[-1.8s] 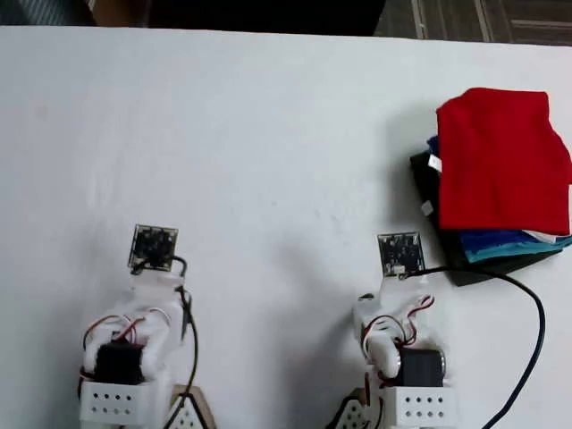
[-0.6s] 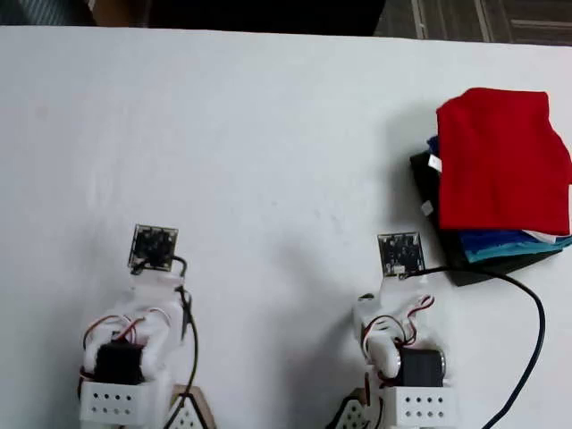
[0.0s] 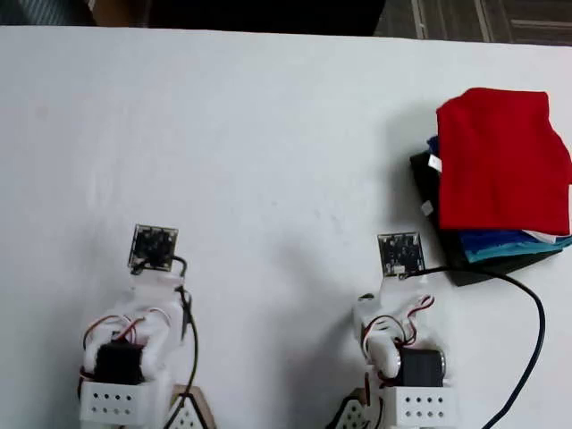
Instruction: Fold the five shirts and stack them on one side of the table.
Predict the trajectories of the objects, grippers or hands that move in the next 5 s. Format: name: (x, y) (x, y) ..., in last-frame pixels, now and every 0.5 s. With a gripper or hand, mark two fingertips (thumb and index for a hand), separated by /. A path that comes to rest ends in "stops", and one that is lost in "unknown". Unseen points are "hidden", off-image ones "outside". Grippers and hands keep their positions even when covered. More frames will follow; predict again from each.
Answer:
left gripper: (164, 302)/(175, 304) (164, 302)/(175, 304) (164, 302)/(175, 304) (164, 302)/(175, 304) (164, 302)/(175, 304) (164, 302)/(175, 304) (162, 252)/(183, 256) (165, 199)/(196, 206) (165, 233)/(202, 238) (165, 267)/(208, 270) (166, 294)/(213, 297)
right gripper: (372, 295)/(382, 295) (372, 295)/(382, 295) (372, 295)/(382, 295) (352, 295)/(365, 293) (332, 295)/(347, 291) (342, 237)/(367, 235) (349, 252)/(361, 249) (360, 242)/(372, 240) (358, 258)/(370, 255) (356, 274)/(367, 271) (355, 289)/(366, 286)

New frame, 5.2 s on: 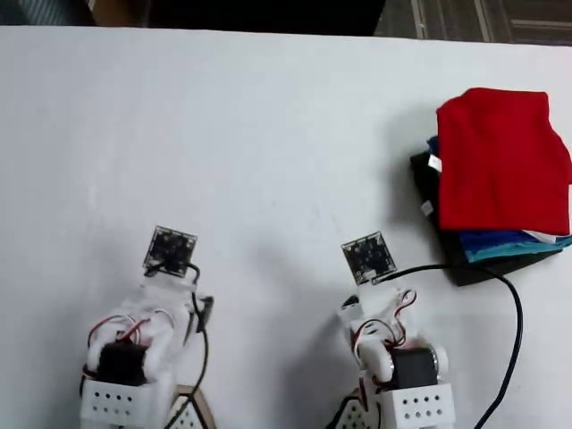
red shirt: (502, 161) (513, 135) (341, 54) (221, 126) (173, 155) stops
white printed shirt: (504, 177) (506, 171) (425, 186) (438, 151) (331, 184) (256, 215) stops
blue printed shirt: (502, 188) (502, 188) (502, 188) (502, 188) (503, 187) (468, 164) (303, 122) (229, 164) stops
teal shirt: (500, 197) (500, 197) (500, 197) (500, 197) (500, 197) (500, 197) (500, 196) (469, 192) (327, 189) (241, 188) (241, 188)
dark olive shirt: (483, 208) (483, 208) (483, 208) (483, 208) (483, 208) (483, 208) (483, 208) (483, 208) (483, 208) (435, 205) (317, 197)
left gripper: (167, 293)/(213, 298) (139, 296)/(173, 290) stops
human hand: outside (527, 168)/(537, 150) outside (442, 51)/(450, 37) (477, 157)/(473, 142) (481, 157)/(490, 139) outside (517, 196)/(515, 180) (509, 222)/(500, 205) (503, 237)/(491, 220) outside

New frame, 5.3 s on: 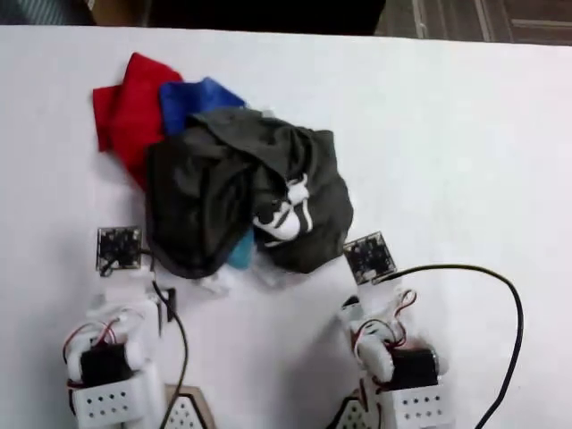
blue printed shirt: (229, 164) (229, 164) (229, 164) (229, 164) (229, 164) (229, 164) (227, 165) (225, 166) (222, 167) (219, 167) (217, 168)
teal shirt: (241, 188) (241, 188) (241, 188) (241, 188) (241, 188) (241, 188) (226, 189) (206, 190) (162, 190) (79, 190) (13, 189)
dark olive shirt: (247, 192) (247, 192) (247, 192) (247, 192) (247, 192) (247, 192) (239, 190) (229, 187) (190, 189) (107, 197) (40, 204)
left gripper: (139, 296)/(173, 290) (139, 296)/(173, 290) (139, 296)/(173, 290) (129, 277)/(162, 273) (124, 250)/(158, 249) (127, 210)/(163, 214) (133, 195)/(161, 200) (139, 187)/(158, 190) (143, 181)/(156, 184) outside outside
right gripper: (356, 296)/(366, 292) (356, 296)/(366, 292) (352, 296)/(363, 292) (353, 273)/(365, 270) (364, 243)/(375, 240) (388, 200)/(400, 197) (393, 194)/(405, 192) (393, 198)/(406, 195) (389, 202)/(402, 199) (378, 208)/(391, 204) (370, 213)/(382, 208)

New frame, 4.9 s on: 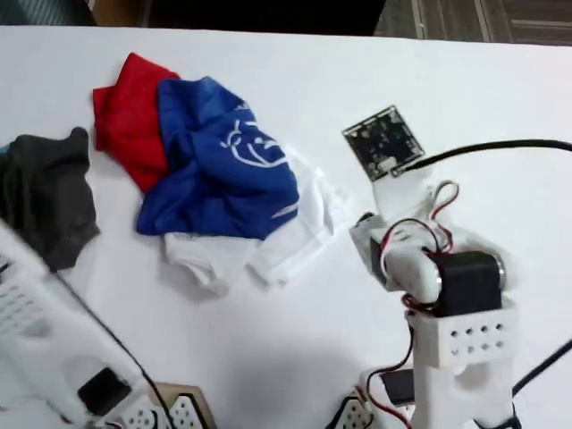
red shirt: (173, 155) (173, 155) (169, 152) (133, 143) (124, 140) (124, 140) (123, 140) (122, 140) (28, 169) hidden hidden
white printed shirt: (256, 215) (256, 215) (254, 215) (219, 208) (210, 206) (209, 206) (208, 206) (206, 206) stops
blue printed shirt: (217, 168) (217, 168) (215, 171) (105, 174) hidden hidden hidden (21, 183) hidden hidden hidden
dark olive shirt: (40, 204) (40, 204) (40, 204) (22, 219) (8, 248) (7, 253) (9, 252) (11, 250) hidden hidden hidden
left gripper: outside (154, 155)/(208, 156) (160, 170)/(183, 173) (38, 176)/(50, 171) outside outside outside (104, 164)/(116, 162) outside outside (0, 253)/(26, 245)
right gripper: (370, 213)/(382, 208) (368, 213)/(380, 208) (367, 213)/(380, 208) (367, 213)/(380, 208) (368, 209)/(381, 205) (368, 211)/(380, 207) (368, 215)/(380, 210) (368, 219)/(380, 214) (368, 216)/(380, 211) (311, 235)/(323, 227) (237, 259)/(250, 244)

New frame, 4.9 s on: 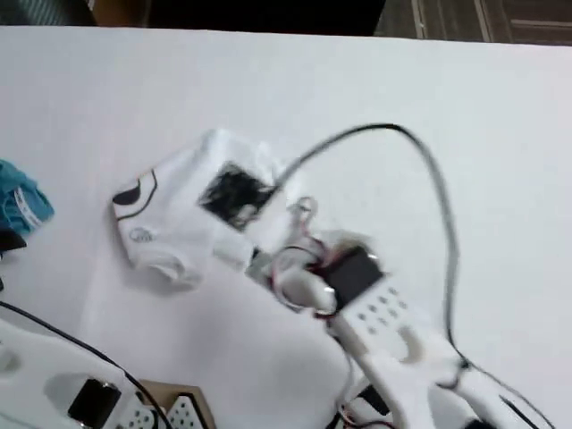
white printed shirt: (202, 206) (202, 206) (205, 205) (217, 188) (259, 186) (291, 190) (282, 186) (274, 181) (258, 182) (238, 186) (218, 191)
left gripper: (0, 253)/(25, 245) (0, 255)/(28, 245) (2, 204)/(55, 189) (55, 224)/(124, 226) (96, 231)/(162, 237) (130, 229)/(190, 243) (146, 203)/(186, 213) (162, 177)/(181, 182) (148, 160)/(157, 162) (112, 149)/(122, 149) (77, 138)/(87, 137)
right gripper: (254, 256)/(266, 244) (169, 273)/(183, 245) (165, 255)/(173, 246) (213, 212)/(221, 204) (316, 141)/(324, 133) (365, 153)/(374, 145) (360, 174)/(376, 161) (355, 196)/(378, 177) (327, 213)/(352, 191) (283, 227)/(306, 204) (239, 241)/(260, 216)

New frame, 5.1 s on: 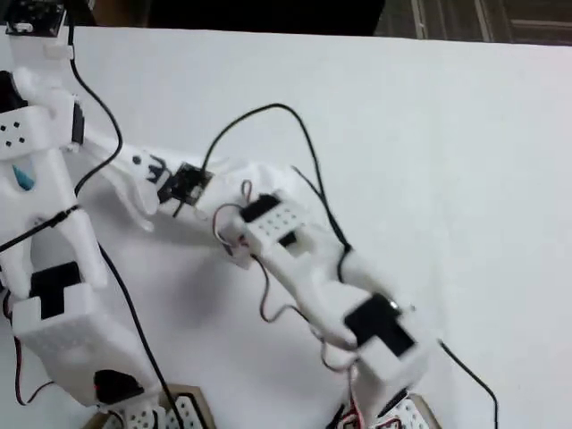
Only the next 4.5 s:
white printed shirt: (214, 192) (208, 181) (186, 158) (186, 153) (210, 224) (228, 245) (233, 239) (232, 238) (233, 236) (236, 231)
left gripper: (70, 136)/(80, 134) (70, 136)/(80, 134) (69, 132)/(79, 131) (71, 133)/(82, 133) (105, 203)/(115, 205) (122, 221)/(133, 223) (120, 202)/(145, 200) (112, 187)/(155, 181) (107, 193)/(149, 189) (107, 193)/(149, 189)
right gripper: (230, 244)/(251, 219) (231, 193)/(240, 185) (260, 139)/(270, 131) (284, 132)/(295, 123) (308, 213)/(319, 204) (324, 226)/(334, 218) (303, 244)/(317, 227) (271, 281)/(287, 256) (277, 253)/(286, 243) (290, 200)/(299, 191)

